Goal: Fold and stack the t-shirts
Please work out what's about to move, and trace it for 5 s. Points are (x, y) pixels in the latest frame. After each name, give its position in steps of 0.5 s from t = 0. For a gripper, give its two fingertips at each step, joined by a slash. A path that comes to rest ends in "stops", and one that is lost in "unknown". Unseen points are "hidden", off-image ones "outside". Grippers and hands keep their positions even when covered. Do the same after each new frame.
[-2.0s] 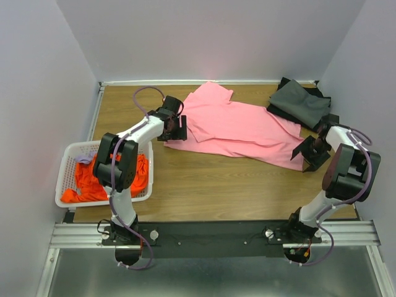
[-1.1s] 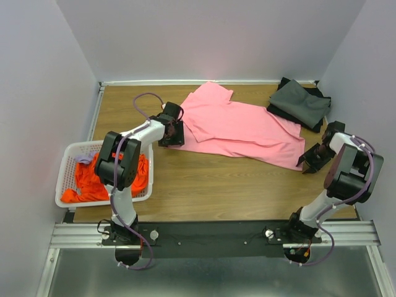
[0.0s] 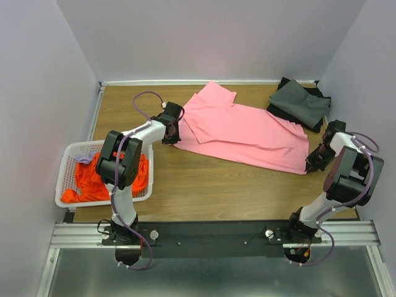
robot's left gripper: (173, 142)/(173, 142) (170, 134)/(176, 134) (188, 131)/(201, 132) (194, 143)/(204, 144) (195, 143)/(204, 143) (197, 141)/(203, 142) (197, 142)/(202, 142) (202, 139)/(202, 139) (208, 131)/(208, 131) (212, 126)/(212, 126) (216, 124)/(227, 126)
robot's right gripper: (307, 172)/(307, 172) (307, 169)/(312, 174) (306, 160)/(316, 170) (302, 158)/(313, 168) stops

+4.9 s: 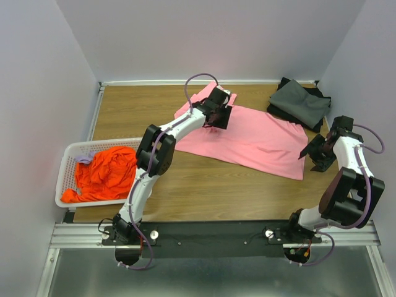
pink t-shirt: (238, 132) (238, 132) (238, 132) (238, 132) (238, 132) (238, 132) (238, 132) (238, 132) (238, 132) (235, 139) (230, 148)
robot's left gripper: (214, 124)/(225, 127) (204, 123)/(216, 125) (203, 123)/(214, 124) (210, 123)/(219, 125) (213, 127)/(219, 128) (217, 126)/(217, 126) (220, 128)/(220, 128) (215, 126)/(227, 129) (188, 126)/(204, 126) (184, 139)/(200, 139) (176, 152)/(193, 152)
robot's right gripper: (300, 159)/(311, 169) (300, 159)/(311, 169) (300, 159)/(311, 169) (300, 159)/(311, 169) (300, 159)/(311, 169) (299, 160)/(310, 171) (299, 160)/(310, 171) (298, 159)/(308, 169) (274, 153)/(285, 161) (271, 158)/(282, 166) (271, 177)/(281, 187)

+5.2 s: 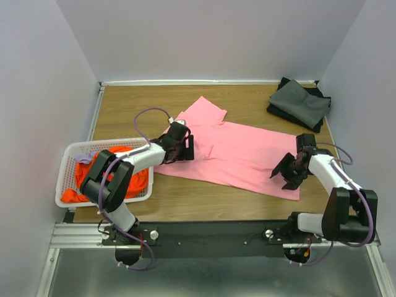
robot's left gripper: (175, 156)/(192, 156) (189, 129)/(206, 129) (188, 140)/(204, 141) (189, 148)/(205, 149) (194, 120)/(211, 120) (187, 108)/(203, 107) (189, 103)/(204, 102) (188, 107)/(203, 106) (190, 105)/(200, 104) (191, 104)/(195, 103) (195, 104)/(195, 104)
robot's right gripper: (271, 177)/(282, 187) (274, 159)/(285, 168) (275, 172)/(287, 179) (276, 172)/(289, 180) (281, 148)/(293, 156) (292, 139)/(303, 146) (294, 138)/(302, 143) (296, 139)/(300, 142) stops

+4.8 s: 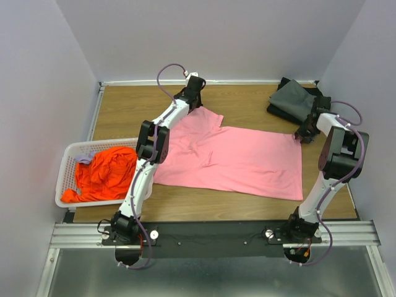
robot's left gripper: (193, 104)/(194, 104) (198, 103)/(198, 103) (196, 96)/(196, 96) (199, 86)/(199, 86) (194, 97)/(194, 97) (186, 111)/(186, 111) (177, 124)/(177, 124) (173, 134)/(173, 134) (160, 139)/(173, 140) (168, 132)/(181, 132) (174, 141)/(185, 141)
robot's right gripper: (296, 139)/(300, 142) (297, 139)/(297, 139) (297, 139)/(297, 139) (299, 134)/(299, 134) (303, 132)/(303, 132) (302, 143)/(302, 143) (303, 153)/(303, 153) (304, 157)/(304, 157) (301, 159)/(312, 169) (295, 159)/(305, 167) (294, 160)/(300, 164)

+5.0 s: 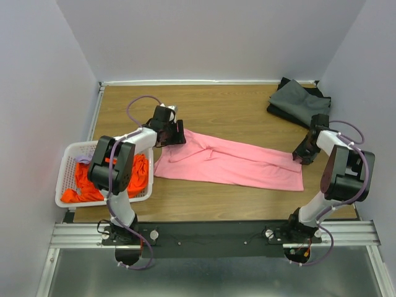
pink t-shirt: (227, 161) (229, 155) stops
robot's left gripper: (174, 142)/(186, 141) (180, 131)/(191, 130) (189, 129)/(200, 129) (200, 123)/(212, 125) (201, 128)/(211, 129) (205, 135)/(205, 135) (204, 142)/(204, 142) (208, 156)/(208, 156) (202, 152)/(216, 154) (191, 136)/(205, 135) (179, 133)/(192, 132)
robot's right gripper: (294, 159)/(300, 163) (299, 156)/(299, 156) (298, 151)/(305, 156) (296, 156)/(302, 161) (296, 158)/(301, 163) (297, 156)/(302, 161) (299, 154)/(305, 159) (296, 154)/(302, 159) (295, 154)/(301, 159) (292, 147)/(299, 152) (289, 147)/(296, 152)

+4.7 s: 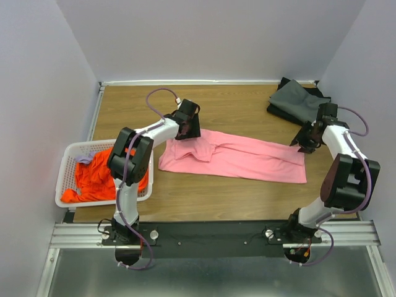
pink t-shirt: (230, 155) (228, 154) (227, 152) (226, 152) (226, 151) (226, 150) (223, 149) (223, 149) (223, 149) (223, 149) (225, 146)
robot's left gripper: (184, 137)/(197, 135) (179, 133)/(192, 131) (179, 133)/(192, 131) (180, 133)/(193, 131) (181, 131)/(194, 130) (182, 127)/(194, 126) (180, 122)/(193, 121) (181, 121)/(193, 121) (180, 117)/(193, 117) (179, 130)/(192, 128) (181, 133)/(193, 130)
robot's right gripper: (291, 145)/(298, 150) (289, 147)/(296, 152) (294, 153)/(300, 157) (295, 155)/(299, 157) (297, 157)/(297, 157) (296, 164)/(296, 164) (294, 172)/(294, 172) (291, 172)/(297, 176) (288, 159)/(296, 164) (271, 158)/(279, 162) (270, 158)/(278, 163)

